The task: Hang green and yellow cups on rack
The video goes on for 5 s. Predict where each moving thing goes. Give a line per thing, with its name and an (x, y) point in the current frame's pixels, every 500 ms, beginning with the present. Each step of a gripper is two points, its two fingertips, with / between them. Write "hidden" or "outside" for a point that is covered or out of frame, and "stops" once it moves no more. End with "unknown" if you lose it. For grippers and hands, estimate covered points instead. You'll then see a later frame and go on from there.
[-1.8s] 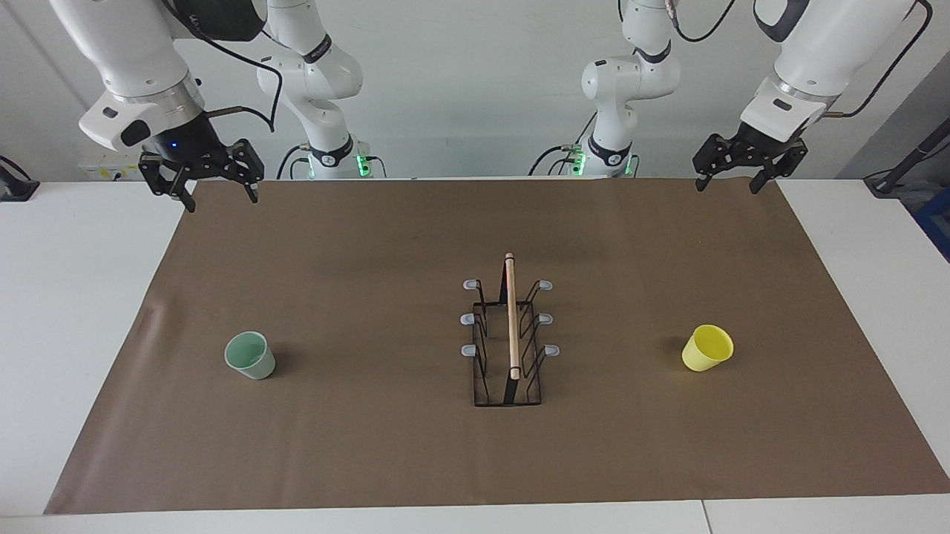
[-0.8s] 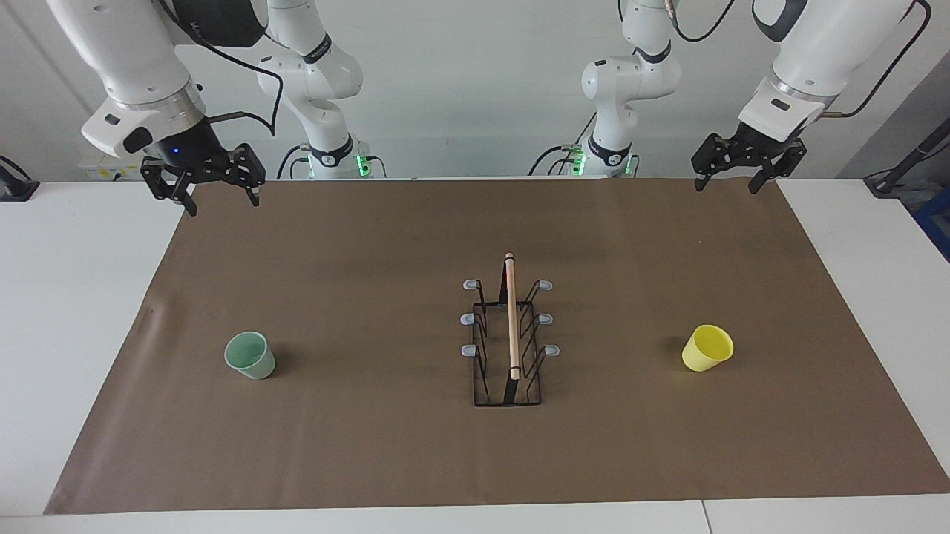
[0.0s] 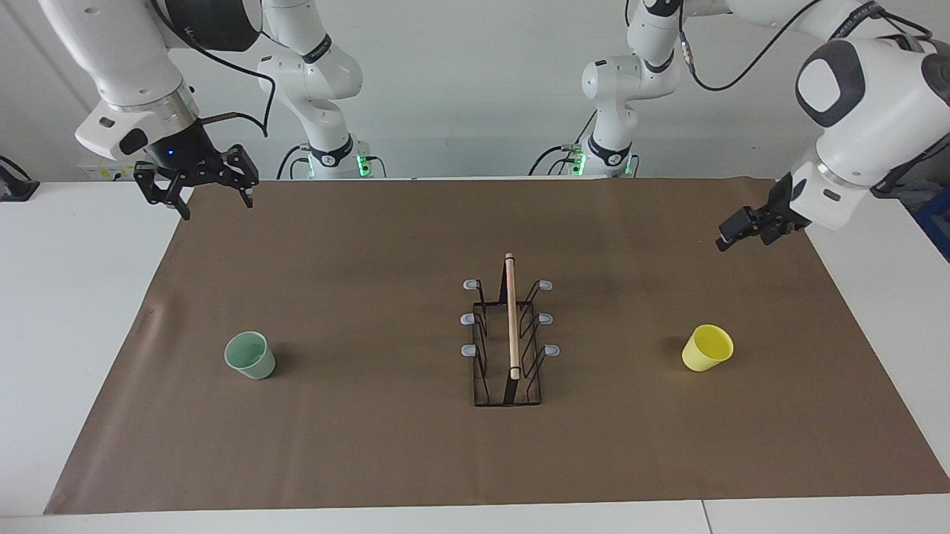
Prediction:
yellow cup: (707, 347) (707, 347) (707, 347) (707, 347) (707, 347) (707, 347) (707, 347) (707, 347) (707, 348) (705, 349) (732, 347)
robot's left gripper: (723, 246)/(764, 240) (764, 294)/(766, 267) (776, 338)/(747, 302) (767, 339)/(731, 309) (752, 347)/(714, 318) (740, 351)/(702, 324) (728, 362)/(690, 335) (721, 368)/(682, 342) (717, 374)/(677, 348) (708, 377)/(680, 360) (737, 382)/(710, 364)
robot's right gripper: (189, 215)/(247, 204) (199, 235)/(253, 215) (230, 261)/(274, 236) (252, 304)/(277, 271) (279, 326)/(291, 291) (315, 344)/(311, 308) (302, 354)/(292, 318) (277, 362)/(270, 328) (262, 371)/(254, 339) (251, 378)/(241, 347) (237, 380)/(229, 356)

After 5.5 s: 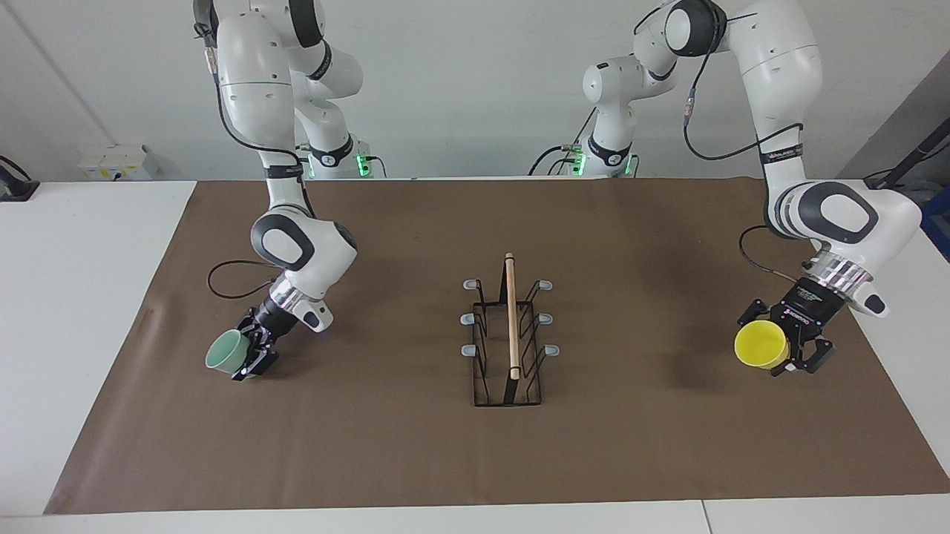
green cup: (232, 352) (238, 351) (266, 344) (314, 328) (359, 313) (374, 309) (377, 309) (377, 309) (394, 306) (387, 310) (371, 313)
yellow cup: (763, 344) (764, 344) (762, 344) (776, 327) (791, 308) (809, 276) (820, 253) (833, 240) (789, 236) (761, 237) (767, 237)
robot's left gripper: (772, 377)/(744, 357) (774, 377)/(746, 357) (772, 376)/(745, 356) (786, 367)/(763, 347) (809, 339)/(792, 318) (832, 305)/(821, 282) (839, 278)/(832, 253) (860, 261)/(852, 234) (825, 259)/(821, 231) (776, 259)/(772, 231) (797, 256)/(790, 228)
robot's right gripper: (236, 380)/(230, 358) (234, 378)/(232, 355) (266, 369)/(269, 346) (317, 345)/(328, 322) (353, 333)/(369, 310) (372, 329)/(391, 305) (371, 329)/(391, 305) (371, 329)/(391, 305) (394, 329)/(413, 303) (399, 331)/(418, 304) (362, 338)/(381, 310)

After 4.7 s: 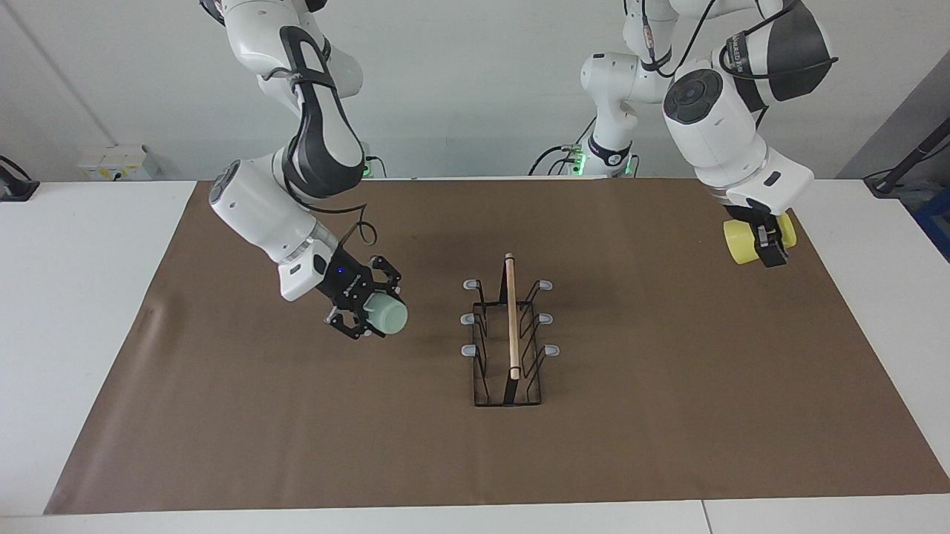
green cup: (382, 311) (370, 312) (429, 302) (470, 292) (478, 286) (468, 285) (473, 293) stops
yellow cup: (757, 237) (770, 237) (769, 237) (769, 237) (768, 237) (765, 237) (762, 237) (741, 236) (718, 235) (679, 237) (619, 248)
robot's left gripper: (783, 258)/(778, 230) (798, 256)/(791, 228) (796, 256)/(790, 228) (796, 256)/(790, 228) (795, 256)/(789, 228) (793, 257)/(787, 229) (789, 257)/(784, 229) (772, 255)/(766, 227) (746, 250)/(740, 222) (712, 251)/(707, 224) (649, 257)/(642, 232)
robot's right gripper: (383, 336)/(402, 308) (373, 336)/(391, 308) (422, 330)/(442, 301) (484, 310)/(506, 286) (477, 311)/(500, 288) (469, 308)/(491, 287) (467, 307)/(494, 281) (461, 312)/(492, 280) (397, 343)/(417, 310) (311, 336)/(320, 298) (289, 280)/(306, 239)

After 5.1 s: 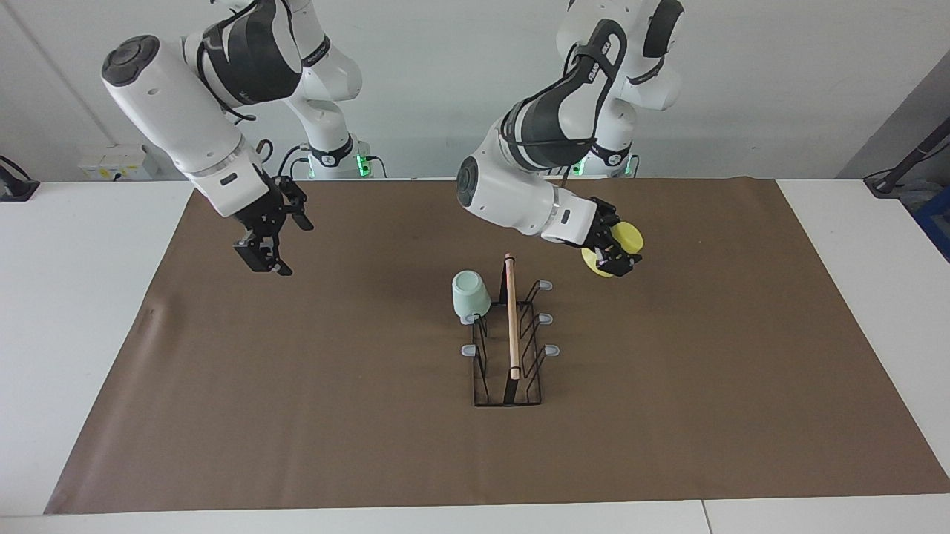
yellow cup: (612, 249) (578, 252) (560, 253) (551, 255) (554, 260) (558, 261) (561, 268) (552, 268) (545, 270) (543, 279) (543, 294)
robot's left gripper: (642, 260)/(634, 235) (606, 266)/(601, 242) (583, 270)/(581, 245) (572, 269)/(572, 245) (577, 274)/(575, 250) (581, 274)/(579, 250) (587, 281)/(583, 258) (576, 282)/(572, 258) (568, 284)/(565, 261) (562, 287)/(559, 258) (563, 288)/(559, 253)
robot's right gripper: (288, 272)/(307, 231) (283, 212)/(324, 181) (281, 203)/(326, 177) (249, 209)/(302, 195) (256, 206)/(309, 198) (245, 214)/(299, 207) stops

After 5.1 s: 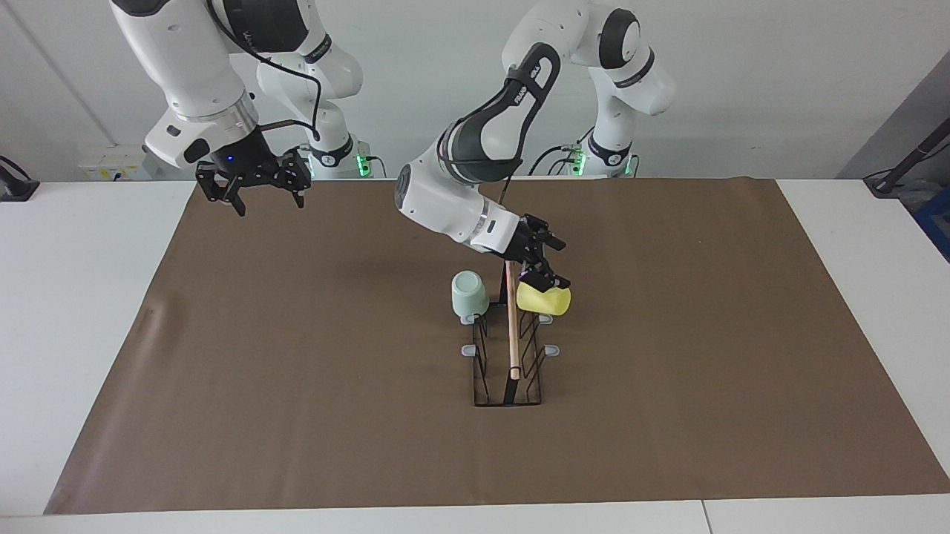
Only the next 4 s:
robot's left gripper: (567, 285)/(562, 249) (595, 269)/(591, 232) (674, 258)/(675, 219) (724, 270)/(740, 235) (744, 264)/(780, 246) (710, 229)/(758, 227) (698, 197)/(747, 198) (711, 188)/(763, 188) (705, 185)/(756, 187)

